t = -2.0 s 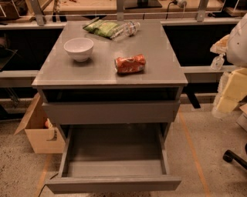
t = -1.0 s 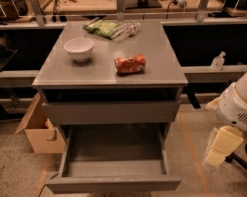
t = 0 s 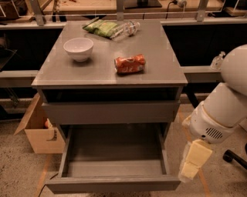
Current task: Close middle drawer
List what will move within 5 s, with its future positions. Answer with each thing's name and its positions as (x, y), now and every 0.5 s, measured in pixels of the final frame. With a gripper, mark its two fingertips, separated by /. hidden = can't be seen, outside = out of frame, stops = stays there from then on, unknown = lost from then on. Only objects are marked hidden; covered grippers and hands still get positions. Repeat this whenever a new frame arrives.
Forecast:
grey drawer: (115, 158) (115, 158) (115, 158) (115, 158) (115, 158) (115, 158) (115, 158) (115, 153) stops
robot gripper: (184, 180)/(182, 173) (168, 194)/(166, 189) (157, 195)/(156, 195) (154, 195)/(153, 195) (149, 195)/(148, 195) (147, 195)/(146, 195) (147, 195)/(146, 195) (147, 195)/(146, 195) (148, 195)/(147, 195) (150, 193)/(148, 189) (151, 186)/(149, 182)

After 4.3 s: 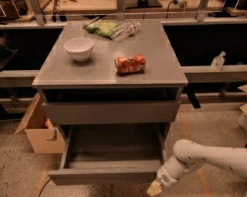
grey drawer: (115, 152) (115, 152) (115, 150) (115, 145) (115, 142) (115, 139) (115, 137) (115, 133) (115, 131) (115, 130) (115, 128)
robot gripper: (149, 195)/(148, 191) (150, 188)/(148, 184) (149, 181)/(147, 177) (146, 174)/(144, 170) (143, 171)/(141, 167) (141, 167)/(140, 163) (141, 161)/(140, 157) (142, 154)/(141, 150) (142, 151)/(141, 147) (142, 150)/(141, 146) (141, 146)/(141, 142)

